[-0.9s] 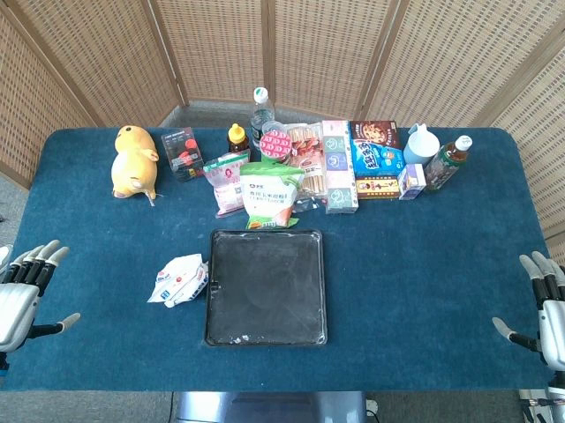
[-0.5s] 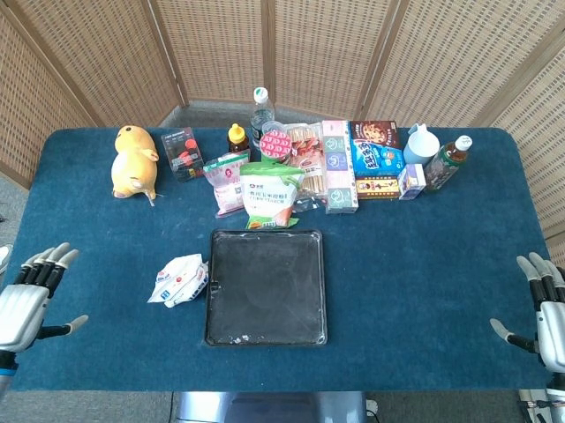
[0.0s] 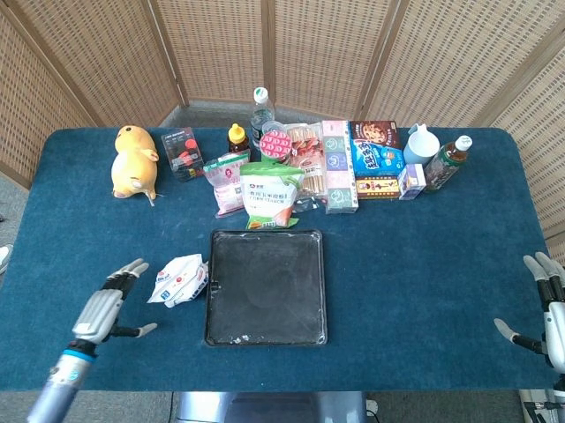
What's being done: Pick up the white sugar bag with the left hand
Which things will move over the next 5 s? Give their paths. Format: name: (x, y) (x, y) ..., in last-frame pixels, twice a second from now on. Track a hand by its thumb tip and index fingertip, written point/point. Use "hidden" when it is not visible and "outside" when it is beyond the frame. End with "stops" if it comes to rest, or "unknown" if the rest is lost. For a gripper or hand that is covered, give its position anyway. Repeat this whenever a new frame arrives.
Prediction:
white sugar bag: (180, 280) (180, 280) (185, 280) (183, 277) (179, 272) (204, 269) (234, 277) (230, 275) (222, 274) (191, 258) (191, 273)
left robot hand: (156, 325)/(147, 264) (185, 312)/(169, 254) (193, 300)/(189, 256) (185, 297)/(182, 256) (173, 284)/(180, 249) (189, 268)/(212, 249) (212, 258)/(239, 256) (213, 263)/(239, 260) (199, 260)/(222, 250) (178, 270)/(185, 238) (176, 293)/(173, 236)
right robot hand: (494, 320)/(524, 256) (502, 318)/(535, 256) (505, 318)/(540, 256) (505, 317)/(540, 255) (501, 318)/(535, 255) (500, 318)/(533, 256) (503, 318)/(538, 255) (502, 318)/(535, 255) (501, 318)/(534, 256) (496, 320)/(526, 256) (496, 321)/(524, 258)

